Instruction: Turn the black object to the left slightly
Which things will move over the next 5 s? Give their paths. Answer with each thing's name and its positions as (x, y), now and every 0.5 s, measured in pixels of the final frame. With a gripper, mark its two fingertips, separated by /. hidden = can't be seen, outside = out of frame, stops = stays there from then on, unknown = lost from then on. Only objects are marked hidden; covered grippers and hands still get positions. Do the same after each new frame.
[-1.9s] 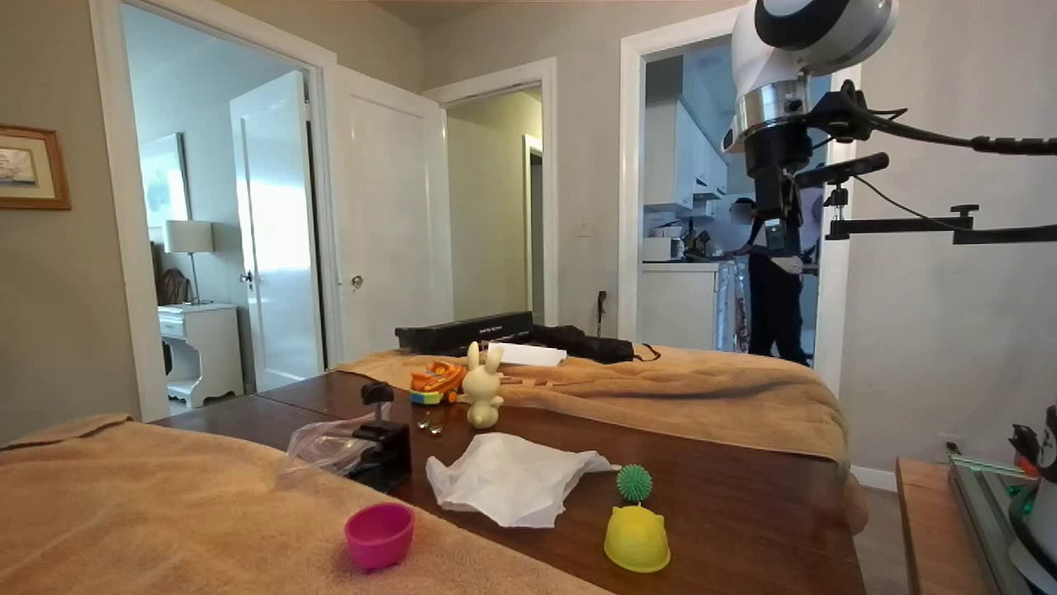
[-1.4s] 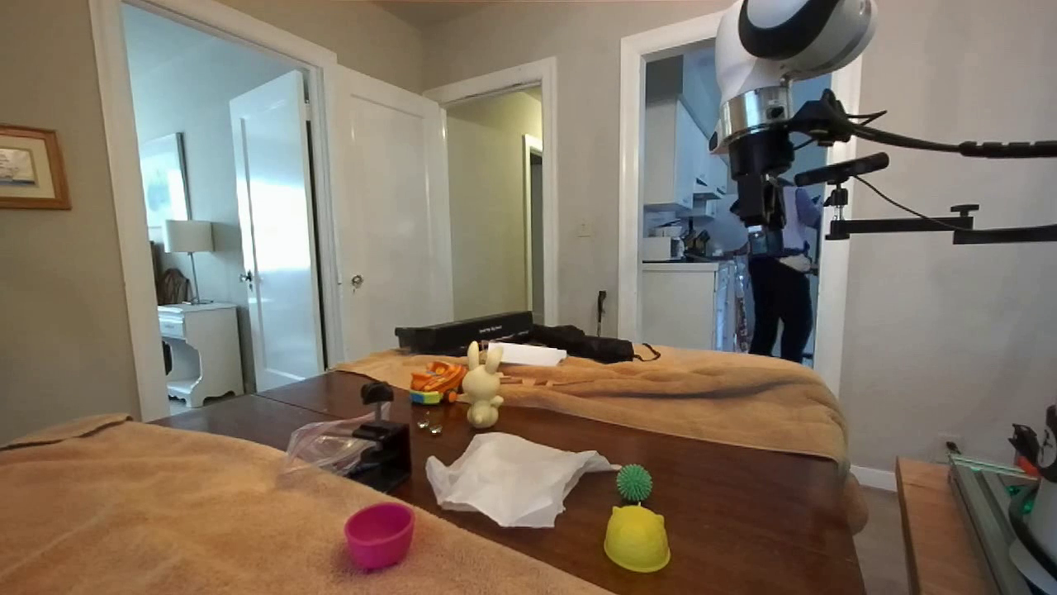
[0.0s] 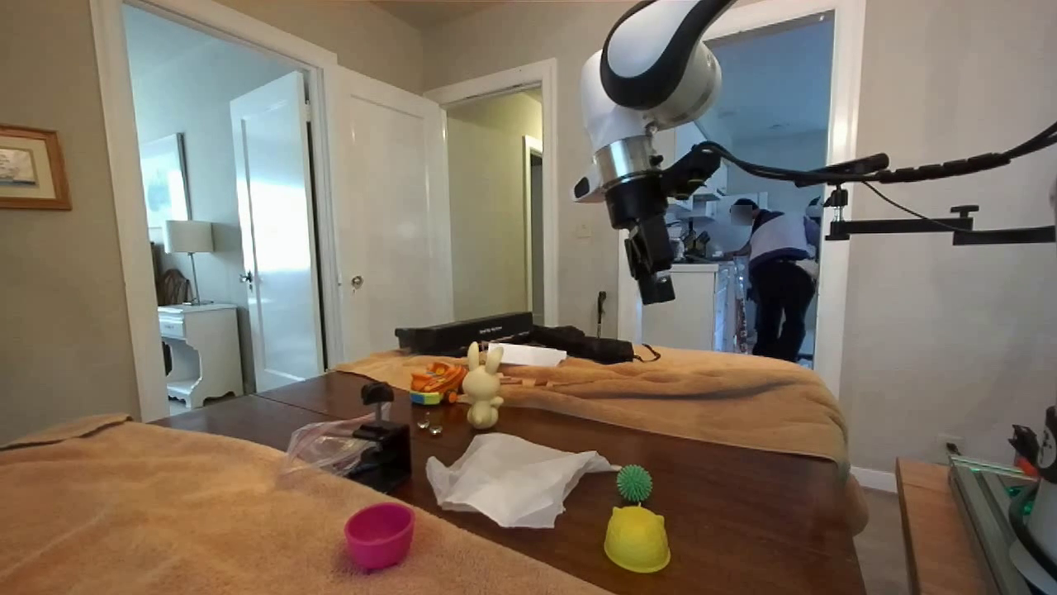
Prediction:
gripper: (650, 303)/(664, 302) (552, 332)/(568, 346) (519, 343)/(532, 353) (498, 346)/(505, 360) (453, 364)/(448, 381) (430, 358)/(400, 373) (406, 374)/(364, 389) (385, 384)/(336, 400) (392, 389)/(345, 407) (381, 402)/(354, 412) (381, 397)/(354, 409)

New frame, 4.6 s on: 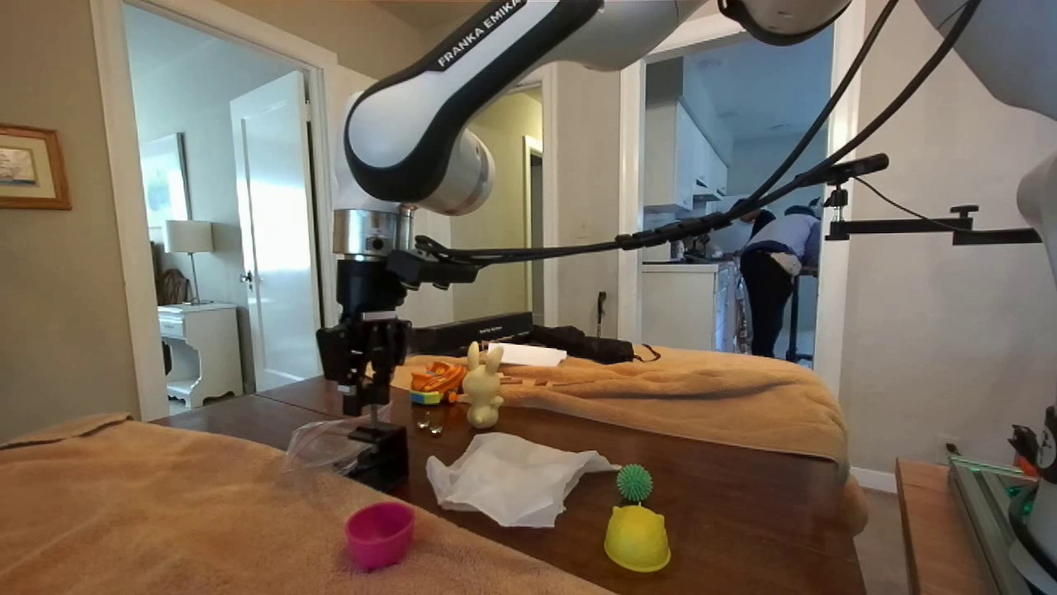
gripper: (380, 402)/(355, 412) (380, 396)/(350, 408) (381, 395)/(345, 405) (385, 398)/(342, 408) (396, 374)/(332, 396) (412, 362)/(375, 385) (411, 363)/(388, 384) (396, 376)/(372, 398) (393, 386)/(369, 409) (377, 395)/(351, 418) (363, 392)/(334, 415)

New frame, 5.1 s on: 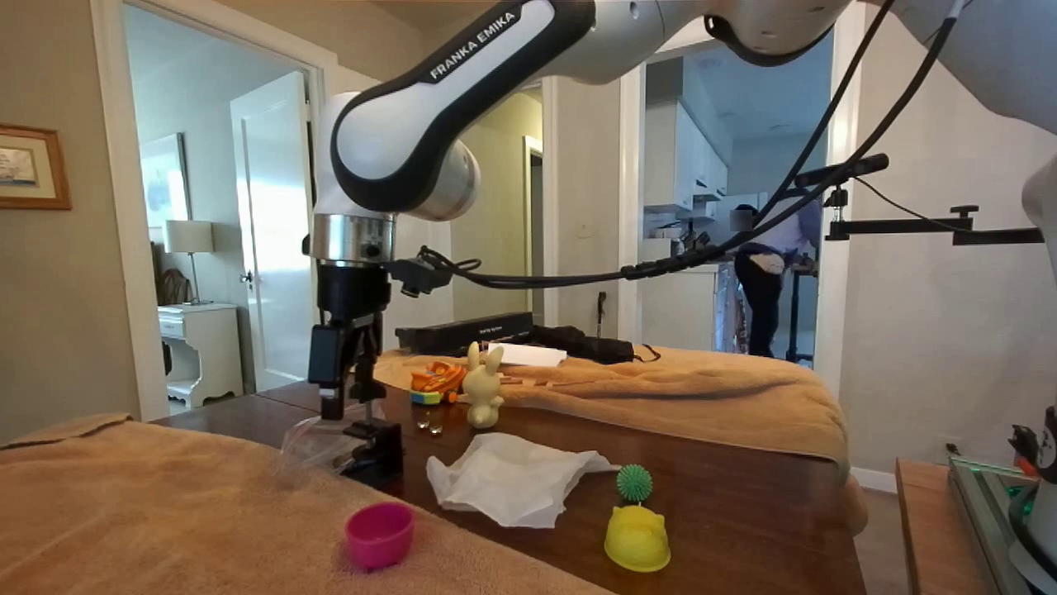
black clamp with knob: (373, 440) (373, 440) (373, 440) (370, 441) (356, 440) (346, 438) (352, 437) stops
gripper: (363, 393)/(335, 416) (373, 391)/(347, 416) (367, 400)/(349, 417) (367, 402)/(352, 416) (354, 401)/(328, 415) (352, 402)/(317, 414) (361, 402)/(322, 411) (387, 400)/(323, 415) (399, 369)/(323, 386) (407, 312)/(339, 323) (449, 278)/(395, 281)

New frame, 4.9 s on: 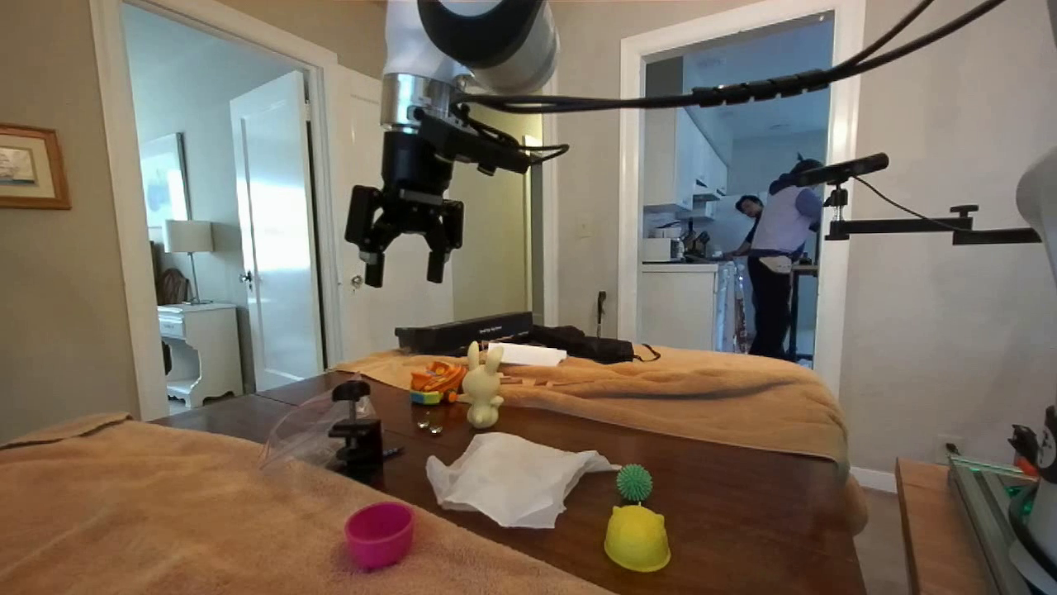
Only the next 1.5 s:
gripper: (433, 281)/(376, 285) (489, 275)/(436, 277) (509, 278)/(460, 281) (518, 285)/(471, 291)

